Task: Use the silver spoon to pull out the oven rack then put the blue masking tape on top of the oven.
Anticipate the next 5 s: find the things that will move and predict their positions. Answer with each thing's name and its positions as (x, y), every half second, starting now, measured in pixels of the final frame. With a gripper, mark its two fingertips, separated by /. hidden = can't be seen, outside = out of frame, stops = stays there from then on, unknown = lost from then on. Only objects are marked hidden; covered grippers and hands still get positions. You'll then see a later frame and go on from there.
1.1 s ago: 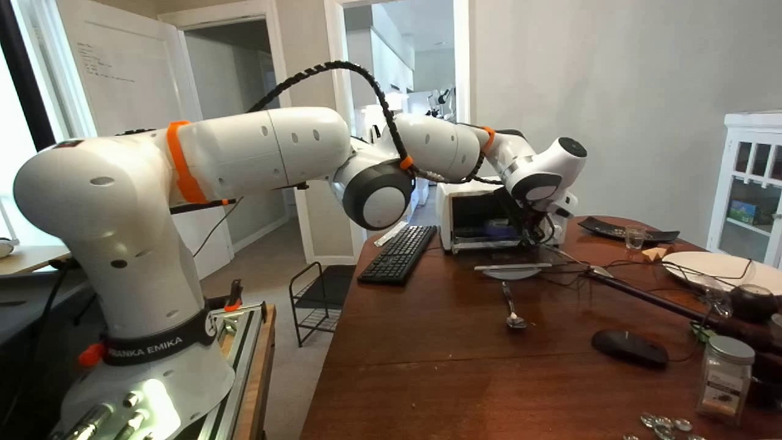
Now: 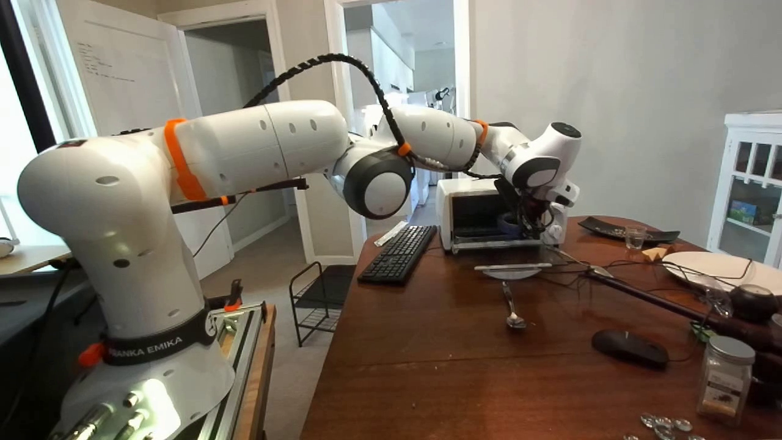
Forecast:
blue masking tape roll: (514, 225) (517, 225) (520, 226) (522, 227) (522, 227) (521, 227) (519, 227) (516, 226) (521, 224) (530, 223) (546, 222)
gripper: (522, 239)/(518, 232) (524, 239)/(520, 234) (532, 233)/(528, 228) (536, 209)/(536, 209) (534, 215)/(533, 213) (530, 234)/(519, 223) (525, 241)/(517, 231) (523, 239)/(519, 235) (524, 237)/(522, 233) (539, 233)/(537, 229) (546, 233)/(545, 230)

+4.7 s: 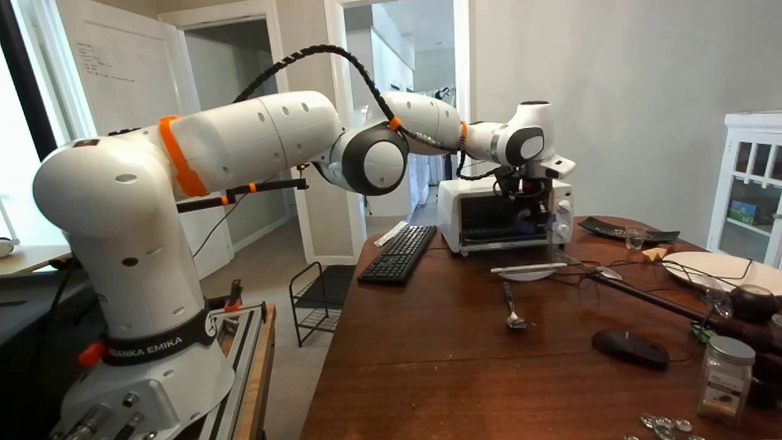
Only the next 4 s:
blue masking tape roll: (534, 222) (557, 219) (593, 192) (593, 140) (555, 133) (532, 157) (511, 174) (505, 180) (503, 181)
gripper: (540, 232)/(538, 228) (558, 232)/(558, 229) (590, 205)/(592, 201) (599, 154)/(598, 150) (561, 146)/(559, 142) (534, 168)/(533, 165) (515, 182)/(513, 180) (513, 188)/(510, 186) (520, 183)/(510, 177)

